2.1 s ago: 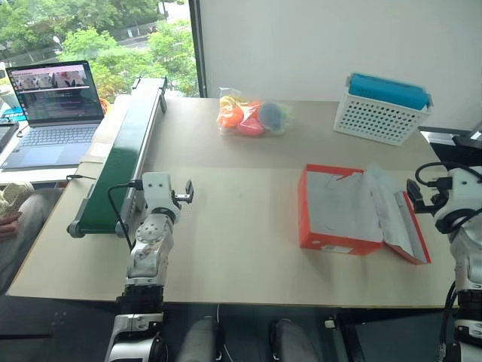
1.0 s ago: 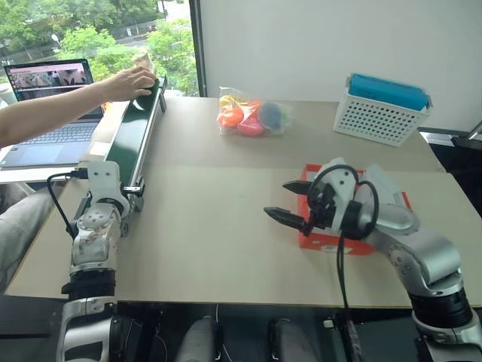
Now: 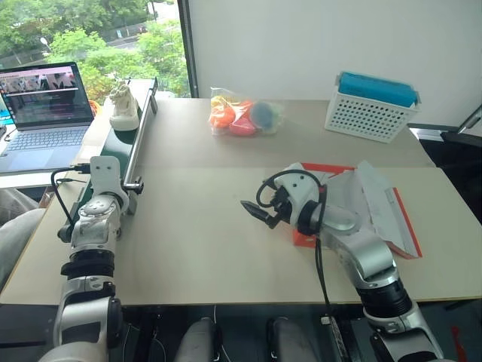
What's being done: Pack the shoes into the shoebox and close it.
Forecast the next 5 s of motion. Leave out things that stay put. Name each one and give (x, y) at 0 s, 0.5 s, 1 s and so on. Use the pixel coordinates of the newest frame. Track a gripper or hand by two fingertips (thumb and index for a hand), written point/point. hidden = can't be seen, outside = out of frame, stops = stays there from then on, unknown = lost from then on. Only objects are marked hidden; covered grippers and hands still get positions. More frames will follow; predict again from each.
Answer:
cream clog shoe: (124, 109) (117, 127) (113, 143) (115, 149) (113, 168) (115, 173) (136, 175) (161, 178) (186, 179) (203, 179) (197, 178)
left gripper: (101, 174)/(139, 176) (93, 170)/(133, 173) (93, 169)/(133, 172) (83, 157)/(121, 153) (100, 164)/(139, 164) (103, 170)/(127, 167) (126, 166)/(147, 164) (152, 163)/(173, 161) (177, 163)/(197, 163) (192, 173)/(211, 177) (185, 170)/(206, 174)
right gripper: (240, 201)/(264, 180) (243, 202)/(266, 181) (243, 201)/(267, 181) (246, 198)/(270, 178) (251, 192)/(276, 173) (255, 189)/(280, 171) (259, 183)/(285, 169) (264, 174)/(292, 165) (269, 167)/(298, 161) (276, 167)/(305, 161) (280, 167)/(308, 161)

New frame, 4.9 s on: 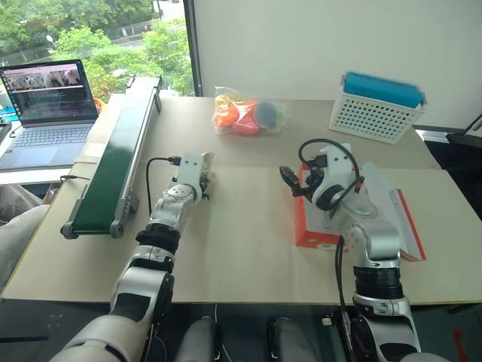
cream clog shoe: (198, 178) (195, 178) (193, 177) (193, 177) (192, 177) (187, 176) (187, 176) (201, 159) (251, 157) (264, 167) (275, 176)
left gripper: (187, 170)/(206, 174) (175, 169)/(203, 173) (171, 171)/(203, 176) (176, 171)/(205, 176) (180, 171)/(204, 175) (181, 167)/(197, 170) (181, 167)/(197, 170) (197, 156)/(215, 158) (244, 158)/(263, 164) (258, 165)/(277, 171) (271, 170)/(290, 177)
right gripper: (280, 167)/(308, 161) (280, 169)/(307, 163) (280, 171)/(307, 165) (284, 175)/(311, 168) (285, 175)/(312, 168) (287, 176)/(313, 170) (287, 176)/(313, 170) (286, 176)/(313, 170) (299, 140)/(310, 150) (290, 141)/(301, 156) (279, 149)/(288, 166)

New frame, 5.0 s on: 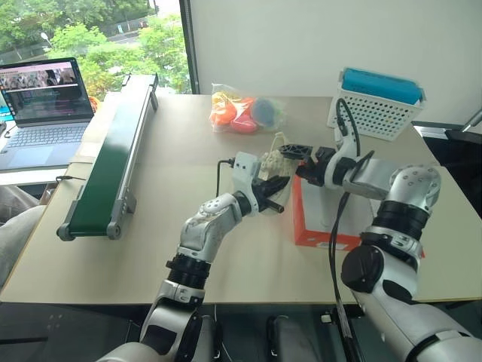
cream clog shoe: (275, 176) (277, 171) (280, 166) (315, 173) (341, 202) (355, 221) (351, 222) stops
cream clog shoe: hidden hidden hidden hidden hidden hidden hidden hidden (145, 78) (141, 90) (134, 108)
orange shoebox with hinged lid: (351, 208) (351, 208) (351, 208) (353, 211) (356, 216) (361, 221) (368, 222) stops
left gripper: (271, 170)/(290, 177) (274, 170)/(291, 177) (279, 170)/(293, 177) (279, 179)/(290, 188) (280, 194)/(288, 208) (280, 203)/(284, 219) (274, 198)/(279, 214) (197, 160)/(224, 177) (119, 163)/(154, 169) (97, 165)/(136, 167) (98, 167)/(137, 168)
right gripper: (279, 149)/(288, 166) (283, 151)/(288, 163) (290, 154)/(290, 161) (323, 162)/(323, 168) (345, 186)/(345, 191) (354, 201)/(357, 205) (343, 192)/(351, 190) (314, 169)/(340, 164) (278, 196)/(303, 182) (263, 208)/(286, 190) (259, 216)/(281, 194)
human hand: outside outside outside outside outside outside outside outside (131, 71)/(151, 69) (72, 71)/(97, 67) outside

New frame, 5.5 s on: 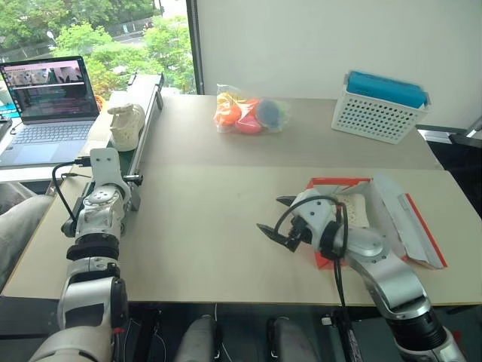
cream clog shoe: (350, 222) (350, 222) (350, 222) (350, 222) (350, 222) (350, 222) (350, 222) (350, 222) (350, 222) (352, 231) (368, 233)
cream clog shoe: (127, 127) (118, 151) (118, 157) (166, 154) (223, 153) (280, 152) (303, 164) (329, 179) (351, 196) (342, 227) (356, 233)
left gripper: (99, 169)/(139, 170) (94, 169)/(133, 169) (105, 170)/(130, 167) (152, 168)/(176, 169) (209, 168)/(231, 173) (266, 168)/(285, 176) (267, 175)/(287, 189) (268, 183)/(288, 204) (270, 191)/(289, 216) stops
right gripper: (256, 224)/(276, 199) (252, 230)/(270, 202) (254, 222)/(273, 195) (262, 198)/(277, 182) (271, 171)/(280, 167) (280, 143)/(283, 152) (304, 157)/(305, 163) (329, 171)/(331, 176) (349, 186)/(352, 191) (336, 217)/(339, 214) (347, 222)/(350, 217)

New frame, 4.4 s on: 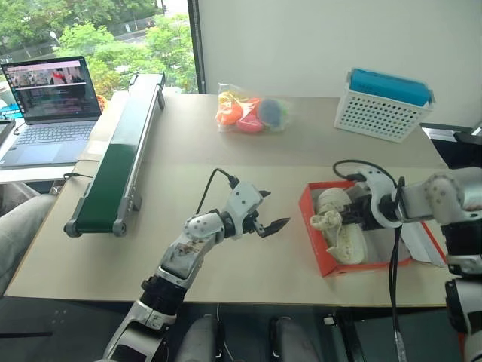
cream clog shoe: (349, 230) (364, 233) (346, 241) (345, 242) (344, 241) hidden hidden hidden hidden hidden hidden
cream clog shoe: (339, 226) (353, 232) (330, 240) (324, 240) (331, 238) (334, 238) (334, 238) (328, 231) (317, 219) stops
orange shoebox with hinged lid: (366, 225) (372, 225) (356, 236) (355, 239) (355, 239) (355, 239) (355, 239) (350, 230) (340, 217) (338, 216) (337, 214)
left gripper: (271, 192)/(291, 218) (268, 193)/(288, 219) (269, 194)/(288, 219) (269, 193)/(288, 220) (272, 192)/(290, 220) (277, 195)/(294, 224) (281, 198)/(296, 228) (279, 197)/(294, 228) (277, 196)/(292, 227) (276, 194)/(292, 224) (276, 192)/(291, 222)
right gripper: (334, 216)/(337, 213) (345, 221)/(348, 217) (323, 228)/(326, 227) (307, 228)/(316, 229) (329, 204)/(338, 204) (379, 244)/(392, 247) (389, 314)/(401, 314) (385, 267)/(394, 271) (374, 236)/(383, 230) (353, 238)/(366, 229) (333, 241)/(349, 227)

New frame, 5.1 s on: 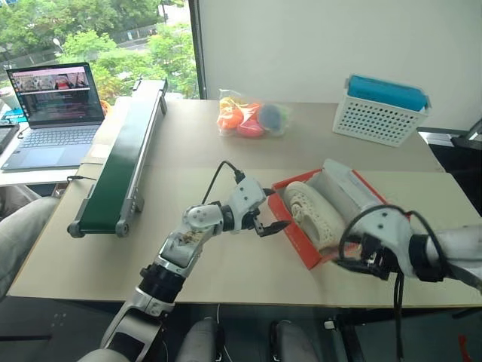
cream clog shoe: hidden hidden hidden (332, 198) (331, 195) (332, 193) hidden hidden (346, 196) (344, 196) (342, 195)
cream clog shoe: (315, 216) (315, 216) (332, 205) (322, 197) (315, 195) (311, 194) (326, 193) (334, 190) (334, 190) (332, 190) (330, 189)
orange shoebox with hinged lid: (337, 214) (337, 214) (355, 213) (346, 208) (345, 205) (348, 201) (349, 202) (357, 207) (357, 207) (356, 205) (355, 203)
right gripper: (332, 260)/(345, 238) (327, 262)/(337, 244) (322, 241)/(328, 232) (298, 227)/(304, 219) (284, 223)/(291, 221) (273, 222)/(281, 227) (308, 225)/(315, 217) (323, 205)/(338, 193) (337, 204)/(349, 209) (359, 211)/(363, 222) (381, 217)/(377, 236)

